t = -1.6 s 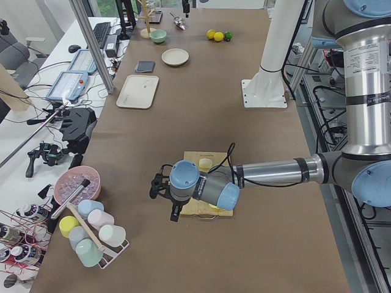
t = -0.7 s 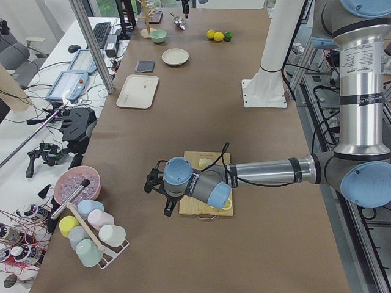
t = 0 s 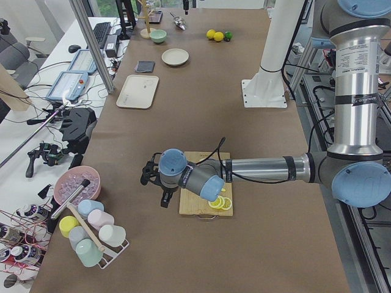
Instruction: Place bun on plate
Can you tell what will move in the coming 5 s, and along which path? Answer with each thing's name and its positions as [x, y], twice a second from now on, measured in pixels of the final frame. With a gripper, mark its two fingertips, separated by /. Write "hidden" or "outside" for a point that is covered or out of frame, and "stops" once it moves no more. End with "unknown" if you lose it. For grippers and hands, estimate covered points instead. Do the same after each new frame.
robot's left gripper: [166, 203]/[173, 183] [164, 196]/[171, 177] [163, 194]/[170, 174] [165, 195]/[171, 176] [167, 197]/[173, 177] [168, 195]/[174, 176] [170, 191]/[175, 172] stops
robot's right gripper: [187, 15]/[185, 10] [187, 13]/[185, 8] [188, 13]/[186, 8] [188, 14]/[186, 9] [186, 20]/[184, 17] [181, 31]/[180, 28] [177, 41]/[177, 38] [178, 48]/[178, 44] [176, 50]/[177, 46] [177, 51]/[177, 48] [177, 51]/[177, 50]

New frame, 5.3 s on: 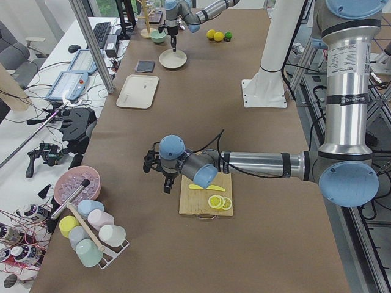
pale round bun: hidden hidden hidden [205, 164] [205, 164] [205, 164] [205, 164] [205, 160] [204, 153] [200, 128] [196, 104]
round cream plate: [173, 59] [174, 66] [180, 76] [189, 88] [194, 91] [195, 92] stops
robot's left gripper: [169, 189]/[174, 171] [167, 182]/[170, 164] [180, 173]/[180, 156] [192, 171]/[191, 155] [199, 169]/[198, 155] [205, 171]/[203, 158] [205, 169]/[205, 162] [205, 167]/[205, 161] [202, 152]/[202, 147] [190, 121]/[190, 117] [190, 96]/[190, 92]
robot's right gripper: [175, 52]/[175, 51] [174, 57]/[175, 56] [186, 72]/[187, 72] [195, 81]/[195, 81] [197, 82]/[198, 82] [199, 83]/[199, 83] [198, 84]/[200, 80] [197, 82]/[199, 77] [190, 73]/[192, 69] [176, 49]/[179, 47] [178, 37]/[181, 34]

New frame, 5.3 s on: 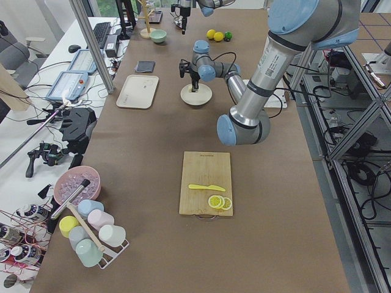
robot's left gripper: [193, 93]/[193, 89] [194, 95]/[193, 91] [195, 96]/[195, 92] [193, 97]/[193, 87] [176, 107]/[179, 97] [155, 147]/[163, 134] [163, 180]/[171, 164] [169, 195]/[177, 177] [168, 202]/[174, 184] [166, 204]/[172, 184] [164, 202]/[171, 182]
robot's right gripper: [183, 35]/[184, 31] [185, 34]/[185, 30] [185, 35]/[185, 31] [185, 34]/[185, 30] [183, 28]/[183, 24] [184, 19]/[183, 14] [186, 14]/[185, 8] [186, 13]/[185, 8] [186, 10]/[185, 5] [186, 7]/[185, 2] [186, 7]/[185, 2]

